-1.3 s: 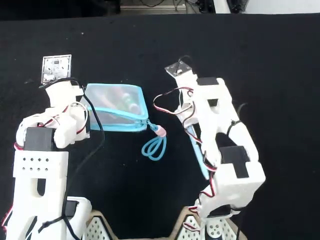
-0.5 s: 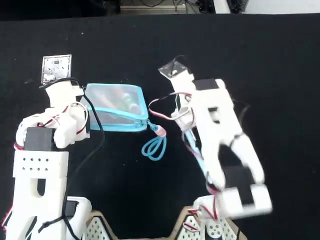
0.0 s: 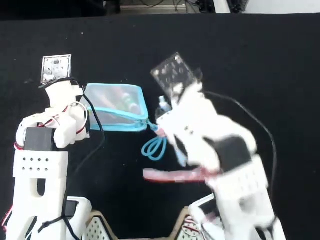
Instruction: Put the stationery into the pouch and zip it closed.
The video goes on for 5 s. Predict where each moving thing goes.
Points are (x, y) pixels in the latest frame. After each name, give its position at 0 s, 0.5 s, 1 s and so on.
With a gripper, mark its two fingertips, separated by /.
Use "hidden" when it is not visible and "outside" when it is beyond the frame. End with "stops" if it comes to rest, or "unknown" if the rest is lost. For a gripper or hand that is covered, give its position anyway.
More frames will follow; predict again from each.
light blue pen: (173, 131) (158, 128) (143, 125) (129, 121) (129, 122) (127, 121) (125, 119) (125, 122) (125, 120) (123, 116) (123, 115)
right gripper: (159, 109)/(169, 105) (144, 111)/(153, 105) (129, 113)/(138, 106) (114, 116)/(123, 106) (114, 117)/(123, 107) (112, 116)/(121, 106) (110, 113)/(118, 104) (110, 117)/(118, 108) (108, 126)/(117, 113) (106, 137)/(117, 118) (126, 137)/(142, 115)

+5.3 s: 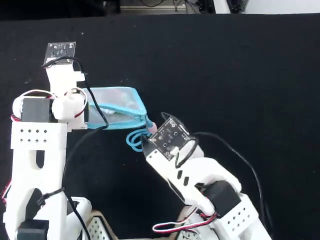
left gripper: (80, 106)/(85, 106) (81, 106)/(85, 106) (82, 106)/(86, 106) (82, 106)/(86, 106) (82, 107)/(86, 107) (82, 107)/(86, 107) (82, 107)/(86, 107) (82, 109)/(87, 109) (83, 112)/(88, 112) (83, 113)/(89, 113) (80, 108)/(91, 108)
right gripper: (142, 136)/(162, 113) (144, 130)/(164, 109) (146, 125)/(166, 106) (146, 123)/(155, 114) (145, 130)/(150, 127) (145, 129)/(153, 121) (146, 127)/(155, 116) (146, 128)/(154, 120) (147, 130)/(152, 124) (147, 129)/(151, 125) (144, 121)/(147, 116)

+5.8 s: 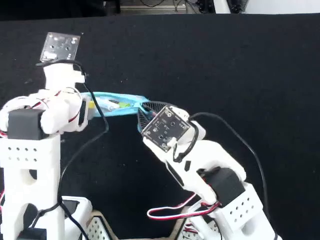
blue mesh zip pouch: (109, 104) (101, 110) (99, 110) (100, 100) (103, 89) (107, 97) (107, 100) (106, 98) (103, 97) (99, 97) (98, 97)
light blue pen: (114, 106) (104, 110) (103, 111) hidden hidden (111, 102) (110, 102) (109, 101) (107, 101) (106, 102) (104, 103)
left gripper: (75, 100)/(94, 101) (39, 97)/(67, 97) (49, 117)/(77, 117) (54, 109)/(82, 109) (69, 93)/(90, 93) (64, 93)/(87, 92) (65, 96)/(87, 96) (75, 101)/(95, 102) (81, 105)/(101, 106) (82, 107)/(101, 109) (82, 108)/(102, 110)
right gripper: (138, 107)/(142, 103) (136, 105)/(140, 100) (135, 104)/(138, 99) (135, 106)/(139, 101) (126, 116)/(131, 112) (124, 120)/(128, 115) (125, 126)/(129, 121) (130, 130)/(139, 118) (133, 133)/(146, 117) (129, 133)/(144, 116) (129, 128)/(142, 114)

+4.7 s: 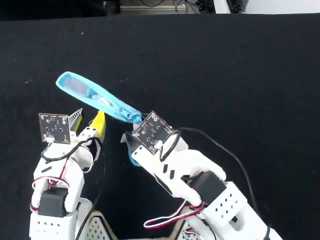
blue mesh zip pouch: (98, 97) (98, 97) (98, 97) (98, 97) (96, 96) (96, 95) (94, 95) (94, 97) (94, 98) (89, 103) (88, 106)
light blue pen: (105, 103) (104, 103) (104, 103) (104, 103) (104, 102) (104, 101) (103, 101) (102, 103) (103, 104) (101, 108) (99, 111)
left gripper: (82, 108)/(102, 110) (82, 108)/(102, 110) (82, 108)/(102, 110) (82, 108)/(102, 110) (82, 108)/(102, 110) (83, 108)/(102, 110) (83, 109)/(102, 111) (83, 110)/(102, 112) (83, 110)/(103, 113) (81, 116)/(101, 118) (99, 128)/(119, 133)
right gripper: (126, 132)/(142, 113) (131, 125)/(142, 115) (130, 132)/(141, 117) (126, 126)/(138, 112) (123, 127)/(134, 116) (126, 130)/(136, 119) (122, 128)/(132, 117) (120, 125)/(132, 114) (121, 120)/(134, 109) (117, 116)/(127, 106) (114, 110)/(121, 103)

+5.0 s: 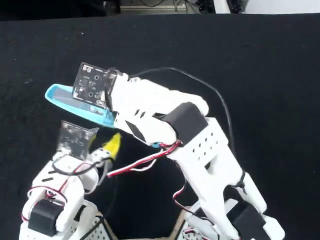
blue mesh zip pouch: (88, 106) (87, 106) (89, 97) (89, 97) (89, 97) (89, 97) (89, 94) (89, 91) (90, 93) (91, 91) (92, 81)
light blue pen: (99, 111) (98, 110) (99, 102) (99, 102) (99, 102) (99, 102) hidden hidden hidden hidden hidden
left gripper: (99, 128)/(119, 133) (94, 121)/(121, 127) (86, 116)/(114, 119) (98, 124)/(126, 130) (85, 118)/(112, 121) (71, 112)/(99, 112) (76, 108)/(104, 109) (78, 105)/(107, 106) (73, 106)/(102, 106) (88, 109)/(117, 110) (73, 103)/(102, 101)
right gripper: (114, 110)/(121, 103) (115, 110)/(122, 103) (125, 103)/(130, 97) (125, 103)/(130, 97) (125, 103)/(130, 97) (125, 103)/(130, 97) (125, 102)/(130, 96) (125, 102)/(130, 96) (122, 98)/(127, 92) (118, 91)/(123, 86) (116, 91)/(121, 85)

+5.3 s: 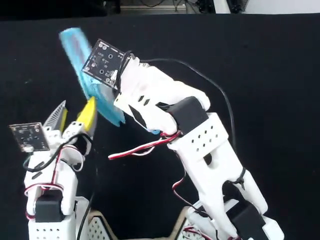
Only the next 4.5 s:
blue mesh zip pouch: (92, 76) (123, 67) (117, 67) (117, 67) (120, 67) (125, 67) (123, 67) (118, 69) (115, 76) (113, 83)
left gripper: (66, 100)/(94, 97) (65, 99)/(93, 95) (84, 94)/(112, 96) (90, 89)/(116, 96) (97, 87)/(121, 97) (104, 84)/(125, 94) (109, 76)/(125, 86) (109, 80)/(119, 85) (106, 91)/(114, 95) (103, 103)/(111, 108)
right gripper: (115, 91)/(121, 85) (117, 89)/(122, 84) (117, 89)/(122, 84) (117, 89)/(122, 84) (121, 89)/(126, 83) (125, 88)/(130, 83) (127, 87)/(132, 82) (133, 84)/(138, 79) (132, 93)/(136, 88) (128, 105)/(132, 100)

